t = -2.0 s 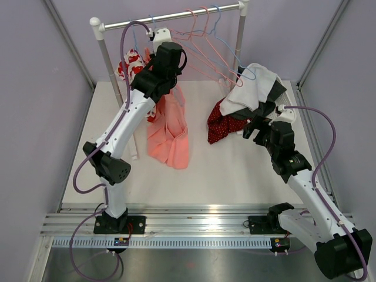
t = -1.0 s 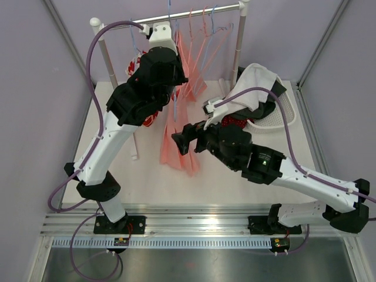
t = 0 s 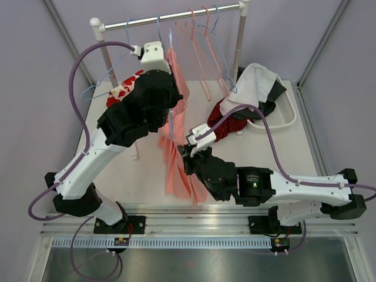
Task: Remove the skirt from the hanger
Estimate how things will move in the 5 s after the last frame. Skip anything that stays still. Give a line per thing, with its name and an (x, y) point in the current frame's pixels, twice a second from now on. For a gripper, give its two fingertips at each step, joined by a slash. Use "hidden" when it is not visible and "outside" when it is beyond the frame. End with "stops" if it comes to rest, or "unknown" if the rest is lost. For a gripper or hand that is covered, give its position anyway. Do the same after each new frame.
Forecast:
salmon pink skirt: (181, 132) (207, 117) (178, 132) (189, 174) (242, 141) (278, 108) (280, 98) (272, 94) (275, 95) stops
white skirt with red flowers: (130, 97) (139, 98) (146, 94) (148, 88) (148, 95) (147, 93) (148, 96) (147, 92) stops
blue wire hanger: (169, 78) (181, 73) (141, 62) (157, 119) (186, 143) (187, 153) (182, 157) (190, 152) (201, 127) (217, 118) (221, 125)
blue wire hanger: (116, 72) (120, 71) (129, 68) (126, 70) (126, 70) (127, 70) stops
robot's left gripper: (172, 79)/(172, 78) (165, 73)/(165, 73) (154, 63)/(155, 63) (157, 130)/(157, 130) (168, 164)/(168, 164) (168, 175)/(168, 175) (163, 180)/(163, 180) (169, 169)/(169, 169) (183, 146)/(183, 146) (200, 135)/(200, 135) (216, 143)/(216, 143)
robot's right gripper: (179, 146)/(179, 146) (193, 174)/(193, 174) (177, 200)/(177, 200) (210, 144)/(210, 144) (273, 87)/(273, 87) (337, 38)/(337, 38) (303, 32)/(303, 32) (272, 75)/(294, 79) (296, 76)/(296, 76) (250, 92)/(250, 92) (244, 96)/(244, 96)

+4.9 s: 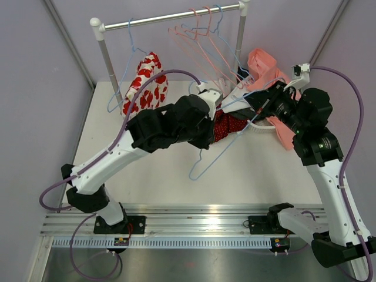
white skirt with red flowers: (147, 89) (149, 93) (147, 90) (150, 93) (152, 95) (151, 94) (153, 96) (151, 94) (149, 97) (147, 94) (145, 88)
blue wire hanger: (226, 120) (206, 138) (207, 139) (176, 99) (148, 73) (153, 58) (164, 47) (167, 47) (155, 67) stops
robot's left gripper: (214, 140)/(214, 140) (208, 157)/(208, 157) (212, 159)/(212, 159) (167, 119)/(168, 119) (141, 94)/(141, 94) (142, 75)/(142, 75) (153, 65)/(153, 65) (158, 63)/(159, 63) (149, 58)/(169, 60) (124, 67)/(145, 67) (141, 76)/(141, 76)
robot's right gripper: (245, 95)/(245, 95) (245, 92)/(245, 92) (247, 93)/(247, 93) (252, 103)/(252, 103) (258, 109)/(258, 109) (260, 115)/(260, 115) (256, 116)/(256, 116) (252, 117)/(252, 117) (241, 118)/(259, 117) (244, 123)/(262, 122) (246, 128)/(265, 127)

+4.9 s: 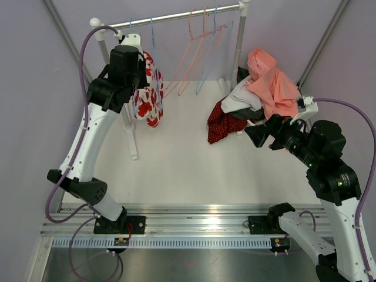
white skirt with red flowers: (147, 90) (140, 77) (125, 79) (129, 86) (131, 89) (128, 97) (164, 145) (276, 154) (280, 120) (285, 99) (286, 98)
blue wire hanger: (156, 66) (159, 62) (156, 62) (159, 63) (158, 64) (160, 65) (160, 64) (161, 62) (161, 60) (162, 59) (163, 57)
blue wire hanger: (134, 70) (117, 63) (102, 65) (101, 75) (101, 80) (100, 83) (95, 81) (101, 85) (106, 86) (115, 80) (128, 60)
robot's left gripper: (141, 76)/(142, 76) (128, 61)/(128, 61) (109, 71)/(110, 71) (108, 80)/(109, 79) (113, 86)/(113, 86) (111, 89)/(111, 89) (101, 87)/(101, 87) (106, 90)/(106, 90) (115, 93)/(116, 93) (120, 89)/(121, 89) (131, 62)/(131, 62)
robot's right gripper: (246, 127)/(265, 126) (238, 123)/(256, 121) (172, 117)/(189, 103) (134, 140)/(153, 124) (127, 132)/(146, 118) (144, 132)/(144, 132) (211, 158)/(211, 158) (262, 128)/(262, 128) (306, 77)/(306, 77) (310, 32)/(310, 32) (247, 121)/(266, 125)

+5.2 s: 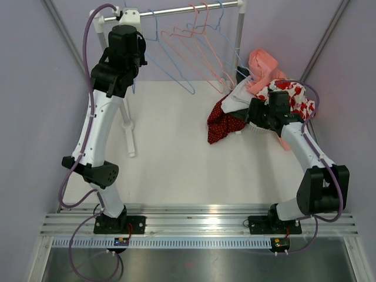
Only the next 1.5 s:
blue wire hanger: (163, 56) (158, 58) (155, 61) (154, 57)
blue wire hanger: (133, 52) (139, 60) (139, 62) (136, 58)
robot's left gripper: (135, 52)/(135, 52) (141, 71)/(143, 71) (112, 93)/(138, 90) (101, 150)/(125, 148)
robot's right gripper: (245, 120)/(263, 125) (240, 114)/(259, 119) (250, 113)/(269, 119) (270, 142)/(287, 146)

